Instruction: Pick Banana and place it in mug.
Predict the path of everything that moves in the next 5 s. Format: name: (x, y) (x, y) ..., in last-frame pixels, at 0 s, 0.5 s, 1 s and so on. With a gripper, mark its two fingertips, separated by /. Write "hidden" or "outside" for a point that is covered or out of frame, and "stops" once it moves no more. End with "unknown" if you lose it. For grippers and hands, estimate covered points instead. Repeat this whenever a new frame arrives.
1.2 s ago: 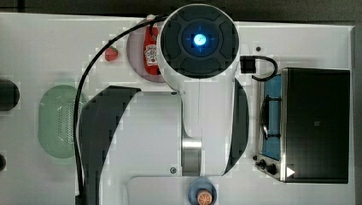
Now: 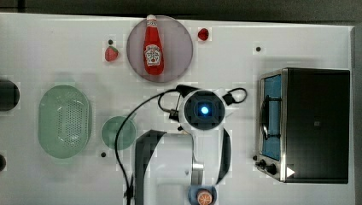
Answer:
gripper: (205, 127)/(178, 121) (199, 128)/(177, 134) (197, 122)/(177, 130) (194, 122)/(184, 126) (196, 128)/(186, 132) (198, 117)/(185, 122) (156, 120)/(141, 124) (121, 143)/(107, 145) (110, 134)/(97, 135) (119, 132)/(96, 134) (135, 120)/(108, 119)

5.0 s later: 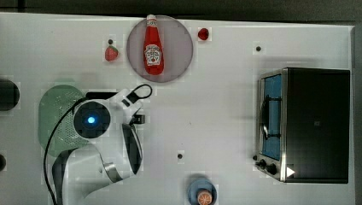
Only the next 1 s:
gripper: (133, 121)/(106, 120) (156, 117)/(124, 111) (219, 124)/(184, 105)

